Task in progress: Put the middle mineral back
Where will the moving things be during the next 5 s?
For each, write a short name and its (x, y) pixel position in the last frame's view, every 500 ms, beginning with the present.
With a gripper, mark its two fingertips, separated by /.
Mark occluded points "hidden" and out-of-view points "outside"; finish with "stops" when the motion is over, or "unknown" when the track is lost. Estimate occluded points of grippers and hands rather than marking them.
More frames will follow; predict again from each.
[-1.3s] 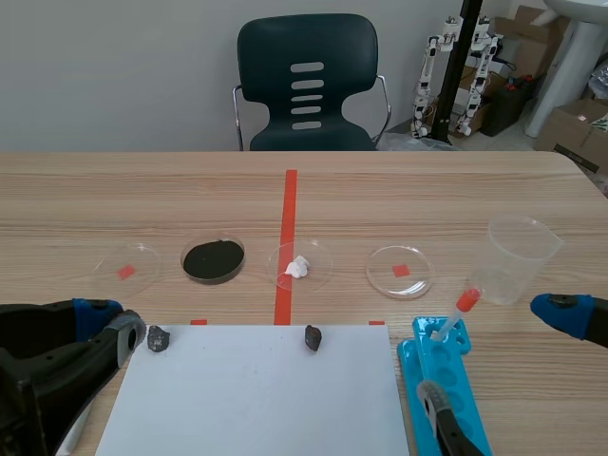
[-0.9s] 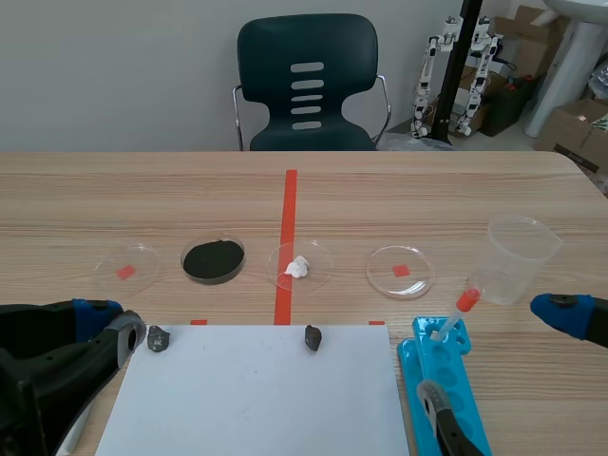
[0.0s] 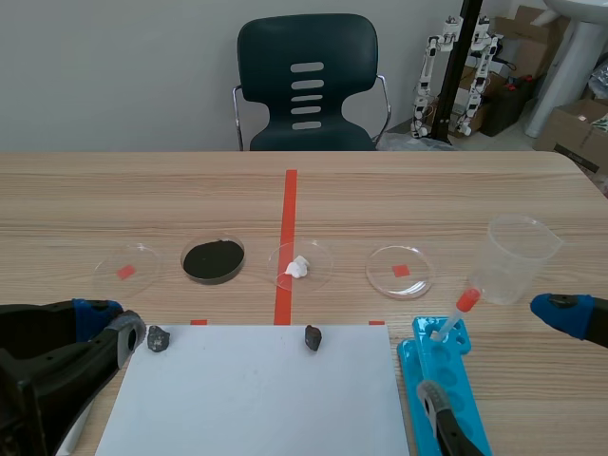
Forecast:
dark brownish mineral rock: (125, 320) (154, 328) hidden hidden hidden (239, 342) stops
robot's left gripper: (114, 317)/(124, 323) (147, 305)/(156, 312) (218, 328)/(227, 334) (262, 328)/(269, 332) (241, 330)/(248, 333) (232, 333)/(240, 336) (211, 329)/(268, 348) (209, 314)/(269, 334) stops

